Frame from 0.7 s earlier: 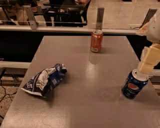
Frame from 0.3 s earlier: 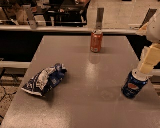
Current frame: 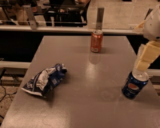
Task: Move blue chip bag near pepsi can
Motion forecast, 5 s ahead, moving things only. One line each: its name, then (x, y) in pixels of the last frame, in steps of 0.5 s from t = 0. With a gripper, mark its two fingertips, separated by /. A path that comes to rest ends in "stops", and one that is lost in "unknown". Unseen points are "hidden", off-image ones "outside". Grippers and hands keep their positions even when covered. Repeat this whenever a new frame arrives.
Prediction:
blue chip bag: (45, 80) (45, 80) (45, 80) (45, 80) (45, 80) (45, 80) (45, 80) (45, 79) (51, 74) (62, 69) (77, 69)
robot gripper with yellow fingers: (136, 72)/(133, 31) (115, 65)/(110, 26) (95, 65)/(87, 28) (76, 68)/(66, 34) (67, 76)/(54, 43) (61, 83)/(47, 52) (57, 83)/(46, 61) (54, 78)/(48, 69) (58, 71)/(55, 65) (68, 65)/(65, 60) (84, 66)/(81, 61)

